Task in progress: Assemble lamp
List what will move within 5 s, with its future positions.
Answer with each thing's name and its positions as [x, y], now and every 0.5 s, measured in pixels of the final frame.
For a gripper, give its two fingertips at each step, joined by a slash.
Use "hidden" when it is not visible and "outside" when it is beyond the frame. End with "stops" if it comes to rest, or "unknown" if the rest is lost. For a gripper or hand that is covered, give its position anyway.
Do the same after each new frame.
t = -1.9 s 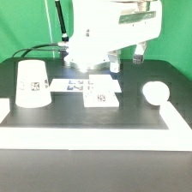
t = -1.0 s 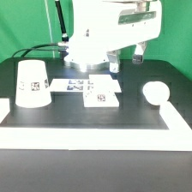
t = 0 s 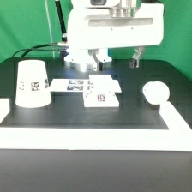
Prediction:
white lamp base: [101, 92] [101, 92] [101, 92] [101, 92] [101, 92] [101, 92] [101, 92] [102, 93] [111, 99] [122, 106] [135, 115]
gripper: [99, 70]/[130, 67] [88, 73]/[118, 71] [86, 74]/[115, 72] [86, 74]/[115, 73] [86, 80]/[113, 78] [86, 85]/[113, 83] [89, 85]/[110, 83] [90, 85]/[111, 84] [97, 90]/[119, 88] [110, 98]/[133, 96] [125, 107]/[151, 106]

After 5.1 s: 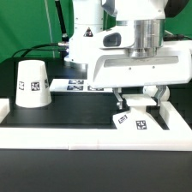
white lamp base: [138, 117] [142, 118] [146, 120] [151, 123] stops
gripper: [126, 108]/[152, 106] [127, 108]/[153, 106] [134, 111]/[162, 110] [140, 115]/[168, 113] [137, 115]/[172, 113] [131, 101]/[166, 99] [129, 90]/[162, 88] [133, 91]/[165, 89] [140, 88]/[172, 85] [146, 88]/[177, 85] [149, 89]/[179, 85]

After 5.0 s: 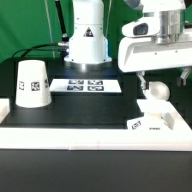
white lamp bulb: [156, 93] [156, 93] [156, 93] [156, 93] [156, 93] [156, 93] [156, 93] [156, 93] [154, 90] [152, 80] [153, 71]
gripper: [149, 89]/[179, 85] [149, 90]/[178, 87] [144, 91]/[172, 88] [144, 89]/[172, 88] [144, 89]/[172, 87] [142, 91]/[169, 90] [141, 94]/[168, 93] [141, 97]/[166, 96] [142, 97]/[165, 97] [140, 84]/[163, 81] [140, 74]/[165, 71]

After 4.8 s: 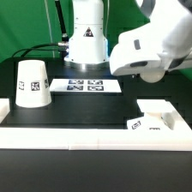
white lamp bulb: [152, 71] [155, 71] [155, 70] [155, 69] [157, 64] [162, 56] [164, 52] [158, 63] [158, 69] [159, 71] [161, 73]
gripper: [139, 75]/[163, 72] [142, 77]/[167, 74] [140, 73]/[166, 69] [143, 68]/[171, 64] [142, 74]/[169, 70] [145, 65]/[172, 62] [151, 53]/[180, 49] [146, 61]/[174, 58] [147, 66]/[175, 64] [146, 69]/[175, 66] [148, 71]/[177, 68]

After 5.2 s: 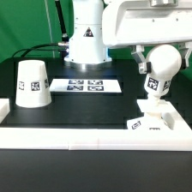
white lamp base: [152, 123] [152, 123] [152, 123] [148, 122] [144, 122] [141, 121] stops
white lamp bulb: [161, 73] [164, 71] [163, 77] [156, 78] [149, 80] [145, 81] [145, 81] [144, 81] [144, 81] [147, 81] [146, 81]
gripper: [149, 72]/[178, 69] [151, 69]/[181, 66] [151, 74]/[180, 72] [138, 74]/[167, 74] [135, 77]/[165, 76] [128, 74]/[163, 74] [127, 67]/[163, 67] [123, 74]/[159, 72] [130, 79]/[164, 74] [129, 77]/[163, 71] [130, 75]/[163, 70]

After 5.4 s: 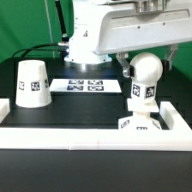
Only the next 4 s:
white lamp base: [141, 121] [143, 121] [149, 121] [151, 122] [152, 123] stops
white lamp bulb: [145, 81] [146, 82] [151, 82] [155, 82] [157, 83] stops
gripper: [132, 75]/[161, 70] [131, 75]/[162, 71] [135, 74]/[168, 72] [138, 73]/[168, 74] [145, 71]/[166, 76] [149, 71]/[167, 77] [143, 72]/[175, 76] [141, 75]/[180, 74] [140, 77]/[179, 73]

